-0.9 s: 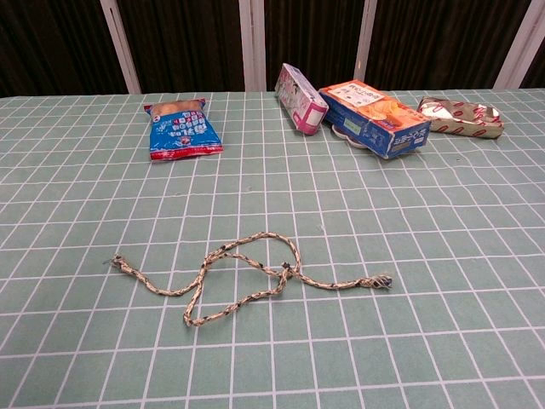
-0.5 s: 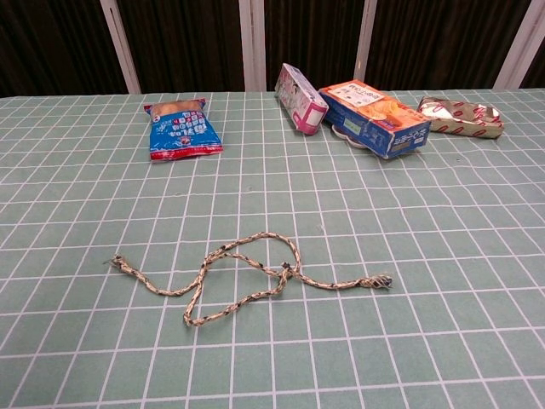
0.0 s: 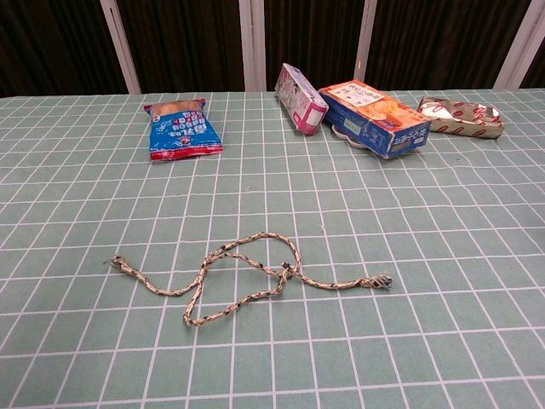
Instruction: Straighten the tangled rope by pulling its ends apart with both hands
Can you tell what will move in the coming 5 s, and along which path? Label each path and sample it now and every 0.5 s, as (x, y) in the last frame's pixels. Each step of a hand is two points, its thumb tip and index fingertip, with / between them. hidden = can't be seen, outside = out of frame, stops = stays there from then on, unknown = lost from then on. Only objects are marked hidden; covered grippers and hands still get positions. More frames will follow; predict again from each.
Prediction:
beige speckled rope: (250, 277) (250, 277) (250, 277) (250, 277) (250, 277) (250, 277) (250, 278) (251, 279) (254, 277) (258, 276) (261, 275)
left robot hand: outside outside outside outside outside outside outside outside (102, 251)/(122, 222) (135, 277)/(149, 255) (145, 292)/(155, 276)
right robot hand: outside (490, 236)/(464, 201) (371, 278)/(360, 253) (362, 291)/(358, 271) (353, 293)/(351, 275) (348, 293)/(349, 280) (351, 290)/(355, 282) (355, 290)/(360, 283) (366, 285)/(370, 278) (376, 279)/(381, 272) (382, 276)/(387, 269)

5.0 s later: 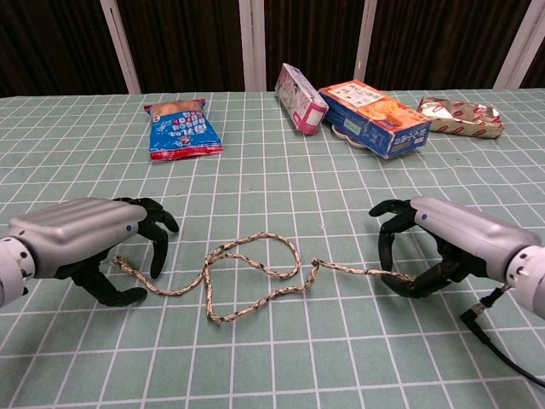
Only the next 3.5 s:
beige speckled rope: (261, 275) (264, 273) (260, 263) (260, 243) (273, 227) (277, 229) (279, 239) (279, 251)
left robot hand: (145, 292)/(155, 276) (158, 288)/(161, 282) (120, 261)/(123, 254) (59, 226)/(61, 220) (2, 219)/(5, 212) (0, 226)/(3, 219) (6, 238)/(9, 231) (0, 247)/(31, 216)
right robot hand: (382, 276)/(387, 269) (386, 271)/(391, 264) (418, 247)/(422, 240) (481, 215)/(485, 208) (543, 200)/(543, 193) outside outside outside

